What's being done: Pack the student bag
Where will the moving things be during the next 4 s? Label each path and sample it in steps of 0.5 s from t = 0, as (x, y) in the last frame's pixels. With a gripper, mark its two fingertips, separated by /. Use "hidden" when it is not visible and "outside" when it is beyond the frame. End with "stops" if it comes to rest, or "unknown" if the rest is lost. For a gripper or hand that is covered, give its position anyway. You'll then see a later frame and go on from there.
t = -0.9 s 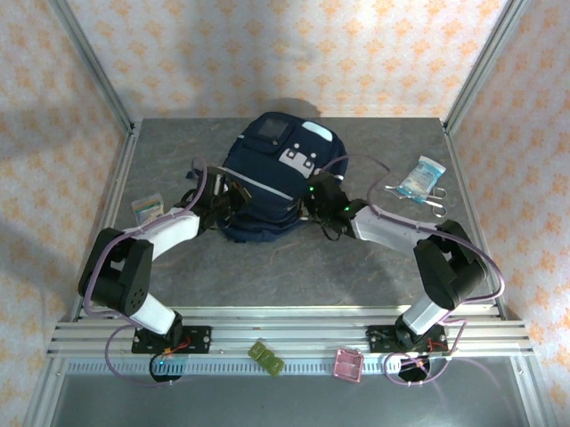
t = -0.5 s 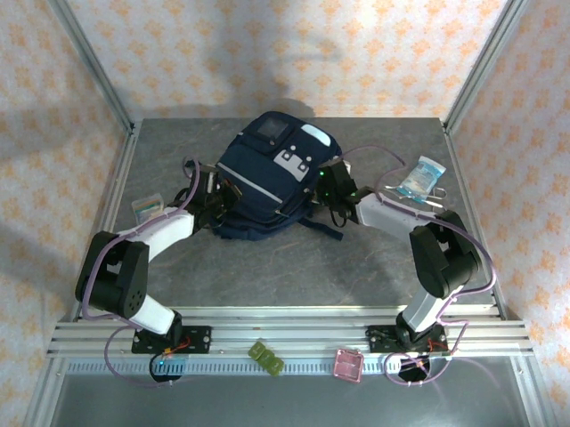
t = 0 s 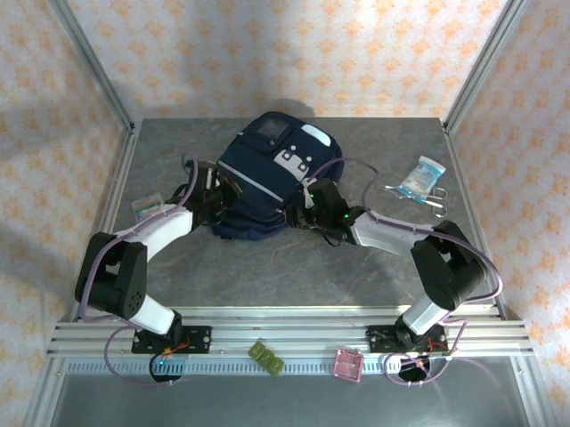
left gripper: (239, 196)/(241, 192) (239, 194)/(241, 190) (239, 194)/(242, 190) (239, 194)/(242, 190) (236, 171)/(241, 175) (198, 159)/(220, 159) (143, 181)/(189, 163) (145, 193)/(189, 176) (147, 205)/(190, 189)
right gripper: (281, 214)/(281, 210) (279, 219)/(277, 209) (287, 212)/(285, 203) (293, 204)/(291, 197) (298, 190)/(297, 179) (332, 169)/(349, 164) (378, 159)/(421, 170) (383, 173)/(426, 186) (387, 187)/(432, 203)

